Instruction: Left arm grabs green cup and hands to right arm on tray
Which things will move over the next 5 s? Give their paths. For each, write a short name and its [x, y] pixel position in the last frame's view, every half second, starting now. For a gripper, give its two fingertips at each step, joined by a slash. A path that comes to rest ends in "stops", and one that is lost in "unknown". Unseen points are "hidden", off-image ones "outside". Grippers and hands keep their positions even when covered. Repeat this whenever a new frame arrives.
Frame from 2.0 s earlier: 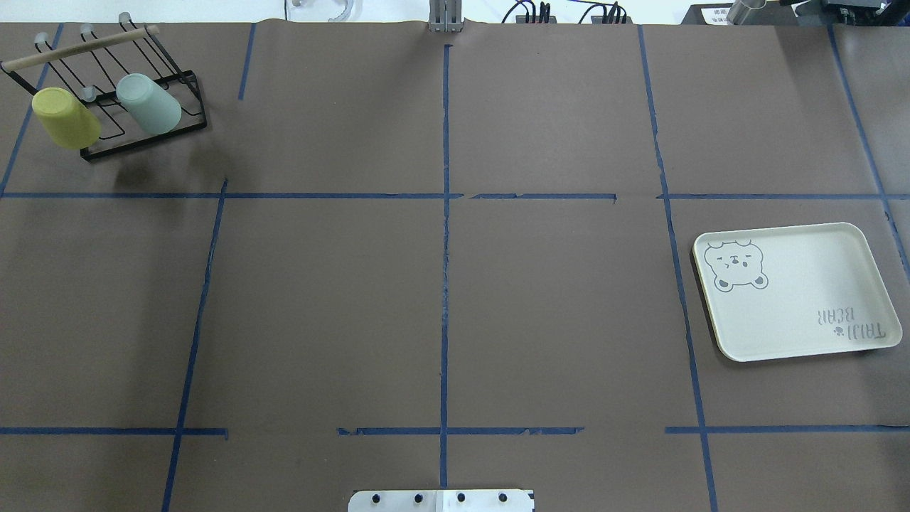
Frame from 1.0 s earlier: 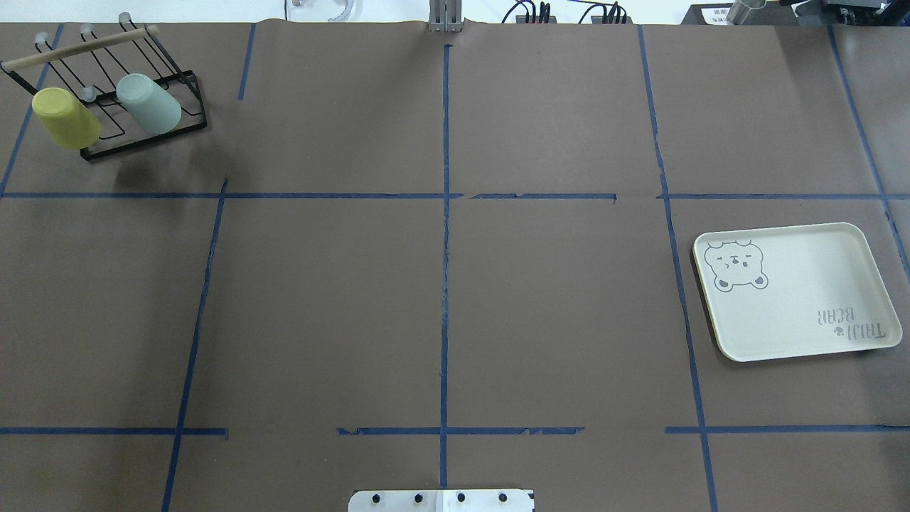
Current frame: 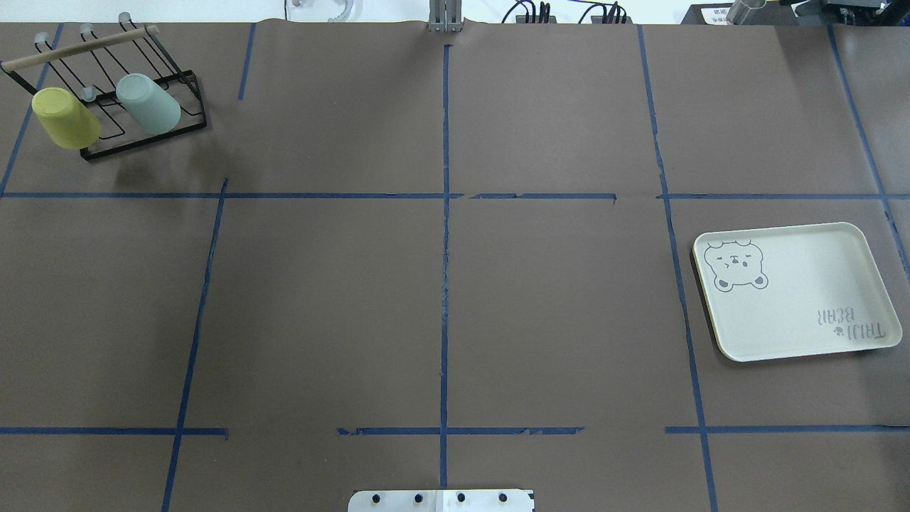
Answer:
robot's left gripper: outside outside outside/[58, 44] [61, 45]/[126, 34] [90, 47]/[150, 39] [107, 62]/[165, 54] [96, 66]/[155, 61] [90, 74]/[148, 70] [93, 77]/[151, 73] [99, 83]/[157, 79] [104, 89]/[161, 85]

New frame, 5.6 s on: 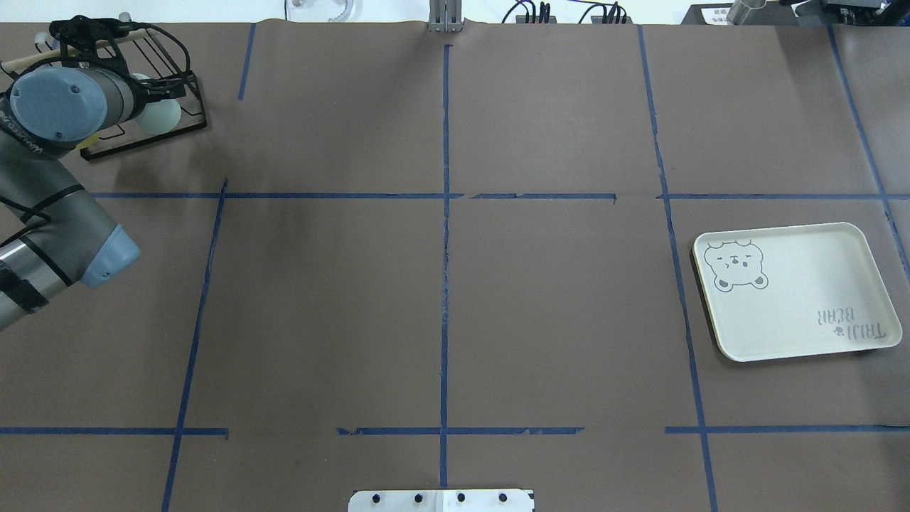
pale green cup: [148, 104] [149, 105] [151, 107] [136, 104] [117, 79] [113, 54] [140, 53] [241, 109] [308, 144] [334, 161] [359, 178]
robot's left gripper: [104, 92]/[160, 88] [111, 91]/[157, 88] [116, 94]/[155, 92] [98, 93]/[138, 90] [69, 52]/[112, 47] [53, 16]/[98, 9] [106, 44]/[143, 27] [209, 103]/[239, 79] [297, 150]/[322, 120] [336, 176]/[357, 142] [347, 186]/[367, 152]
robot's right gripper: outside outside outside outside outside outside outside outside [833, 218]/[865, 221] [802, 197]/[825, 205] [758, 181]/[775, 197]

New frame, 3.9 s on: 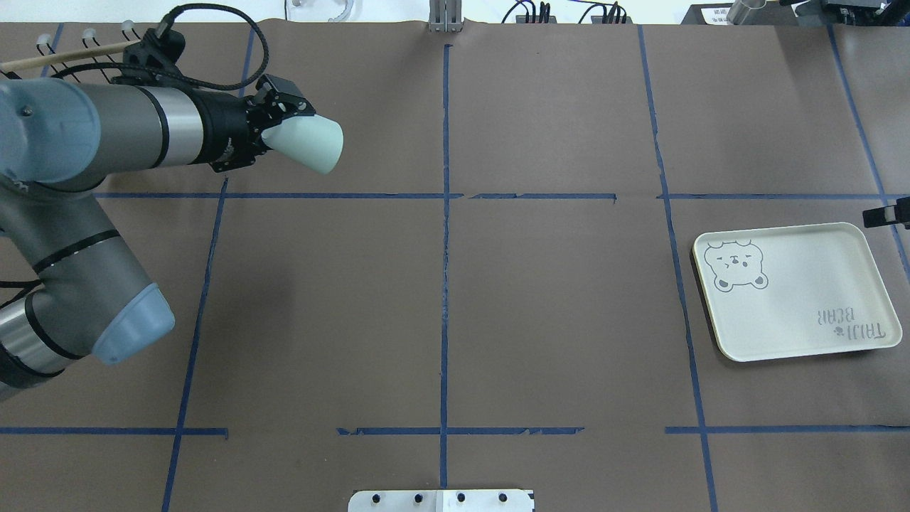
pale green cup: [303, 141] [329, 158] [354, 175] [378, 189] [396, 203] [403, 226] [407, 234] [407, 238] [408, 244] [416, 257] [423, 266]
robot's left gripper: [280, 142]/[306, 112] [333, 173]/[354, 139] [346, 186]/[366, 151] [358, 189]/[376, 153] [386, 208]/[396, 168] [396, 227]/[402, 189] [399, 234]/[405, 197] [398, 236]/[404, 199] [400, 245]/[406, 209] [407, 256]/[415, 221] [415, 266]/[422, 231]
robot's right gripper: [852, 223]/[886, 225] [804, 201]/[829, 208] [775, 181]/[794, 194] [685, 207]/[688, 229] [600, 240]/[597, 269] [560, 276]/[547, 307] [485, 253]/[481, 290] [458, 232]/[456, 272] [451, 214]/[451, 256] [442, 204]/[442, 246] [438, 204]/[440, 246]

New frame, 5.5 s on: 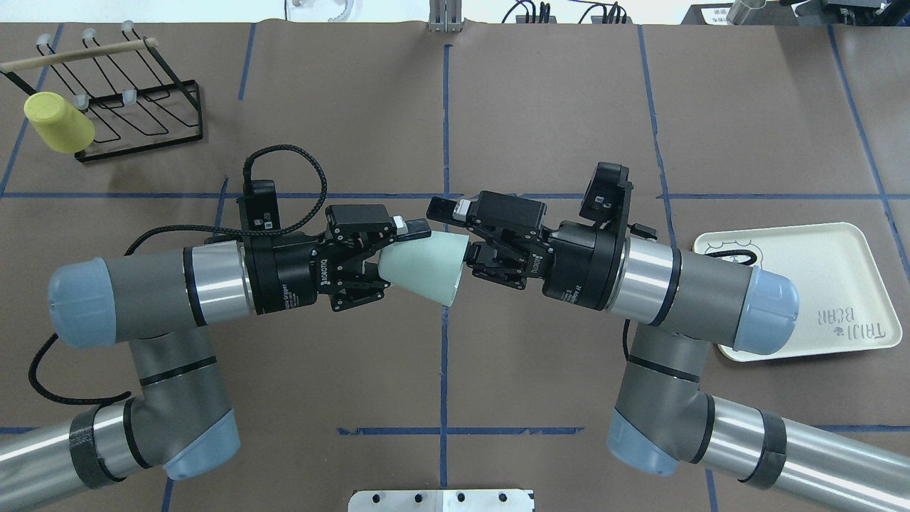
pale green cup: [424, 267] [424, 266] [428, 266] [429, 258] [424, 255] [422, 260] [440, 252] [512, 202] [598, 202] [721, 190] [838, 189]
robot's left gripper: [416, 267]/[423, 231] [415, 267]/[423, 232] [415, 267]/[422, 231] [416, 266]/[423, 230] [406, 270]/[416, 220] [391, 237]/[398, 184] [348, 172]/[358, 117] [246, 153]/[283, 117] [94, 182]/[157, 178] outside outside
robot's right gripper: [428, 206]/[431, 241] [423, 210]/[427, 241] [422, 219]/[425, 237] [421, 225]/[423, 237] [421, 232]/[421, 235] [420, 241]/[421, 243] [433, 237]/[434, 239] [490, 183]/[492, 185] [567, 190]/[570, 191] [679, 186]/[682, 186] [799, 196]/[802, 195]

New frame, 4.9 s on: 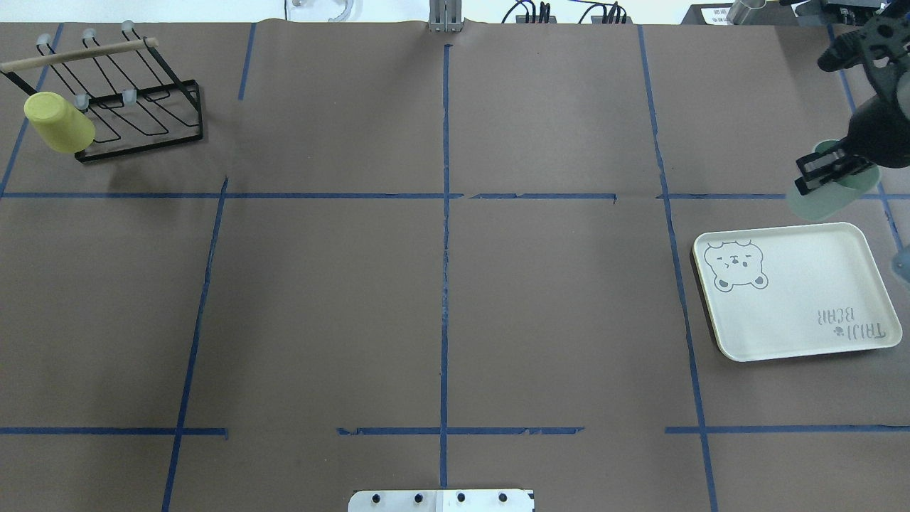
pale green cup: [832, 183] [866, 214] [851, 236] [828, 256] [820, 265] [812, 267] stops
robot's right gripper: [782, 193]/[785, 192] [836, 222]/[838, 222] [812, 240]/[815, 240] [789, 262]/[792, 262] [782, 274]/[785, 273] [764, 278]/[786, 273] [762, 267]/[811, 255] [850, 249]/[899, 234] outside outside outside

